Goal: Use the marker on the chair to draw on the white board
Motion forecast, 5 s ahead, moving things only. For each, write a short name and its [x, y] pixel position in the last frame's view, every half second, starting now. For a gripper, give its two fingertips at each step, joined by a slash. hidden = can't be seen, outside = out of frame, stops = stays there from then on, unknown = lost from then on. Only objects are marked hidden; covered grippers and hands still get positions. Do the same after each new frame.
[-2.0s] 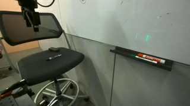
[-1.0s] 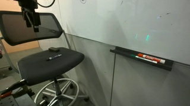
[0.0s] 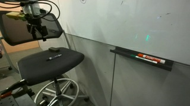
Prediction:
gripper: [45, 41]/[36, 39] [52, 44]/[43, 44] [54, 48]/[47, 49] [53, 51]/[46, 51] [53, 54]/[47, 54] [53, 57]/[46, 56] [54, 57]/[47, 56] [56, 58]/[49, 57] [56, 59]/[50, 58] [54, 59]/[52, 59] [54, 59]/[52, 59]

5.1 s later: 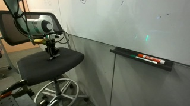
black dry-erase marker: [54, 57] [53, 51] [60, 40] [67, 32] [71, 26] [78, 19] [81, 14] [84, 15] [86, 17] [88, 18] [79, 19]
gripper: [54, 59]/[53, 59] [55, 52]/[54, 52] [61, 41]/[60, 40] [69, 35]/[68, 35] [73, 27]/[71, 28] [80, 21]/[78, 21] [83, 15]/[82, 16] [86, 16]/[84, 17] [88, 18]/[87, 19] [90, 19]/[89, 20] [92, 14]/[90, 15]

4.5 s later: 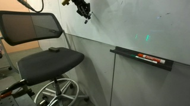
black dry-erase marker: [88, 18] [80, 19] [71, 19] [66, 17] [63, 23] [63, 26] [65, 28] [70, 28] [77, 28] [82, 26] [83, 29]
gripper: [90, 19]/[88, 20] [92, 14]/[90, 15] [77, 20]/[76, 20] [68, 19]/[66, 19] [65, 24]/[63, 24] [64, 31]/[62, 31] [67, 30]/[65, 30] [72, 30]/[70, 30] [78, 30]/[76, 30] [84, 28]/[82, 28] [85, 30]/[83, 30]

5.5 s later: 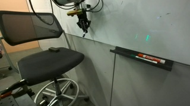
black dry-erase marker: [85, 32] [88, 32] [90, 33] [90, 33] [88, 33] [86, 32] [83, 27] [81, 21] [78, 14] [83, 18] [88, 21]
gripper: [87, 33]/[85, 33] [88, 34]/[86, 34] [91, 35]/[89, 35] [93, 34]/[91, 34] [88, 34]/[86, 34] [87, 34]/[85, 34] [86, 32]/[84, 32] [83, 24]/[81, 24] [80, 16]/[78, 16] [84, 17]/[82, 18] [90, 23]/[88, 24]

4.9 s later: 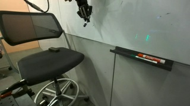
black dry-erase marker: [87, 21] [91, 21] [92, 20] [90, 18] [88, 16] [88, 17] [88, 17] [88, 17] [88, 16] [84, 16] [69, 24]
gripper: [89, 22]/[87, 23] [93, 22]/[91, 23] [94, 21]/[92, 22] [94, 20]/[92, 21] [90, 18]/[88, 19] [90, 18]/[88, 19] [91, 19]/[89, 20] [91, 18]/[89, 19] [91, 17]/[89, 17] [87, 17]/[85, 18] [69, 26]/[67, 26]

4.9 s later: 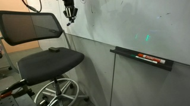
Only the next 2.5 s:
black dry-erase marker: [72, 21] [62, 33] [54, 43] [49, 49] [47, 54] [48, 59]
gripper: [74, 23]/[72, 23] [62, 34]/[60, 34] [56, 46]/[54, 46] [51, 50]/[49, 50] [48, 53]/[46, 53] [48, 54]/[44, 53]

